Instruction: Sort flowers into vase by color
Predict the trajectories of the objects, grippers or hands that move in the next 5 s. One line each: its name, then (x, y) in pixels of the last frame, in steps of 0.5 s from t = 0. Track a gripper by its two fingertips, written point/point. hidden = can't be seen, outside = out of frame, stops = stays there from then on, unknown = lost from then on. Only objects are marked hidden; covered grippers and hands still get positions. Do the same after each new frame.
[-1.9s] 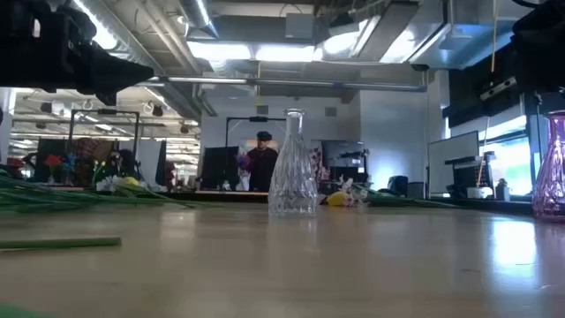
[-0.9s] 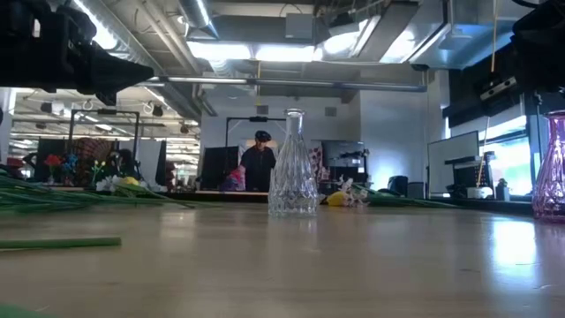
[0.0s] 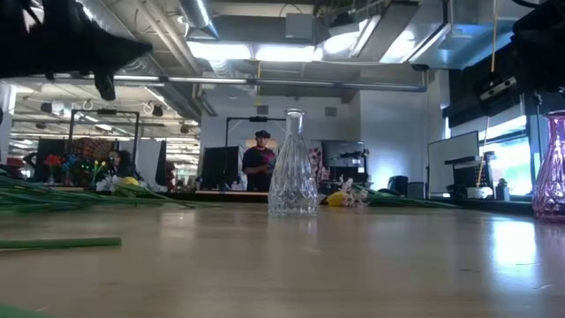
yellow tulip: (150, 192) (150, 192) (150, 192) (150, 192) (150, 192) (152, 193) (205, 85) hidden (290, 41) (287, 51) (287, 66)
robot's left gripper: (151, 41)/(151, 41) (161, 44)/(161, 44) (174, 133)/(180, 130) (146, 176)/(162, 170) (148, 200)/(163, 193) (159, 194)/(160, 194) (243, 54)/(244, 54) (271, 8)/(271, 8) (291, 25)/(292, 25) (287, 65)/(287, 65) (292, 70)/(292, 70)

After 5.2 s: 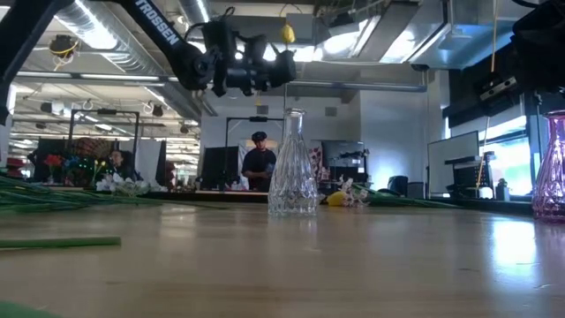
yellow tulip: (287, 72) (284, 117) (280, 118) (276, 119) stops
yellow tulip: (369, 201) (369, 201) (369, 201) (369, 201) (369, 201) (369, 201) (369, 201) (371, 182) (375, 161) (381, 199) (381, 202)
pale pink flower bunch: (382, 197) (382, 197) (382, 197) (382, 197) (382, 197) (382, 197) (383, 198) (383, 181) (384, 161) (395, 201) (397, 201)
robot's left gripper: (293, 79)/(293, 78) (291, 116)/(297, 113) (269, 113)/(278, 112) (252, 94)/(261, 94) (245, 67)/(256, 62) (250, 69)/(259, 53) (245, 81)/(249, 61) (239, 73)/(246, 56) (226, 32)/(233, 14) (226, 28)/(230, 7) (223, 28)/(228, 8)
robot's right gripper: (525, 39)/(522, 41) (523, 40)/(519, 42) (519, 41)/(516, 44) (466, 24)/(464, 26) (391, 68)/(395, 73) (367, 154)/(372, 155) (373, 194)/(379, 193) (376, 198)/(377, 198) (374, 155)/(374, 155) (380, 192)/(379, 192) (391, 197)/(390, 196)

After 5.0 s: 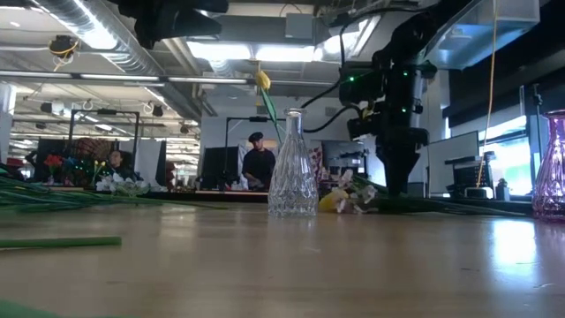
yellow tulip: (381, 202) (385, 189) (388, 175) (393, 196) (394, 194) (395, 184) (395, 175) (360, 140) (324, 105) (295, 82) (290, 102)
pale pink flower bunch: (397, 201) (393, 195) (389, 189) (381, 196) stops
robot's left gripper: (223, 28)/(228, 8) (214, 6)/outside (230, 25)/(237, 11) (222, 41)/(228, 30) (209, 37)/(213, 24) (209, 32)/(213, 17) (232, 25)/(239, 16) outside (208, 7)/outside (176, 52)/(183, 39) (128, 117)/(141, 112)
robot's right gripper: (391, 197)/(390, 196) (380, 133)/(380, 133) (400, 159)/(399, 159) (402, 192)/(399, 192) (441, 202)/(438, 200) (433, 219)/(427, 216) (418, 182)/(418, 182) (310, 27)/(310, 27) (295, 69)/(295, 69) (288, 99)/(288, 99) (296, 85)/(303, 91)

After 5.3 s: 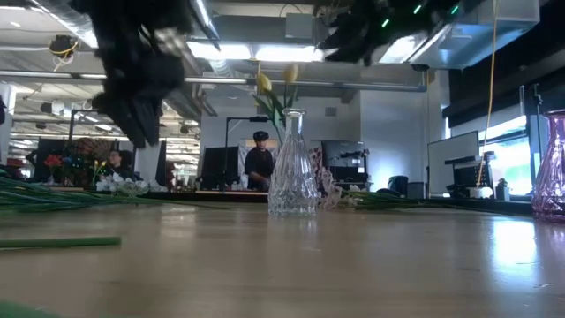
yellow tulip: (141, 201) (141, 201) (143, 201) (169, 126) (195, 50) (220, 17) (245, 13) (269, 9) hidden hidden (328, 31)
robot's left gripper: (144, 151)/(155, 148) (128, 203)/(132, 205) (81, 185)/(82, 187) (66, 200)/(66, 201) (183, 72)/(183, 72) outside (277, 1)/(277, 1) outside/(285, 1) outside outside (164, 21)/(173, 7)
robot's right gripper: (321, 44)/(327, 57) outside/(372, 15) outside/(376, 18) (357, 11)/(361, 30) outside outside outside outside outside outside outside

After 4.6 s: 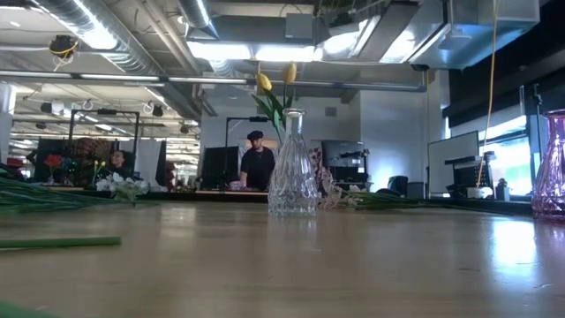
yellow tulip: hidden (328, 31) (321, 52) (308, 60) (309, 84) (309, 109) stops
pale pink flower bunch: (380, 198) (380, 198) (380, 198) (380, 198) (380, 198) (380, 198) (380, 198) (380, 198) (375, 159) (368, 102) hidden
robot's left gripper: outside (164, 37)/(173, 25) (190, 94)/(197, 88) (184, 92)/(191, 88) (165, 93)/(172, 89) (140, 98)/(151, 94) (132, 88)/(143, 83) (142, 78)/(150, 70) (185, 12)/outside outside outside
robot's right gripper: outside (334, 3)/(334, 3) (313, 58)/(313, 58) (302, 60)/(302, 60) (295, 100)/(296, 102) (309, 100)/(314, 111) (384, 133)/(387, 148) (378, 205)/(381, 203) (379, 192)/(379, 192) (387, 20)/(387, 21) outside

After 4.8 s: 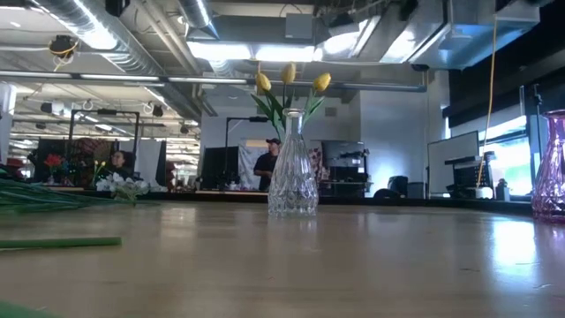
pale pink flower bunch: hidden hidden hidden (298, 51) (296, 64) (294, 72) stops
white flower bunch: (124, 187) (124, 187) (124, 187) (124, 187) (124, 187) (124, 187) (124, 187) (125, 188) (126, 189) (132, 191) (139, 192)
robot's left gripper: outside outside outside (173, 22)/(179, 5) (153, 78)/(164, 71) (129, 137)/(145, 138) (106, 176)/(122, 177) (100, 200)/(117, 201) (112, 204)/(114, 204) (126, 195)/(130, 195) (124, 194)/(143, 192)
robot's right gripper: outside outside (290, 5)/(290, 7) (296, 3)/(293, 21) outside/(328, 22) outside outside outside stops

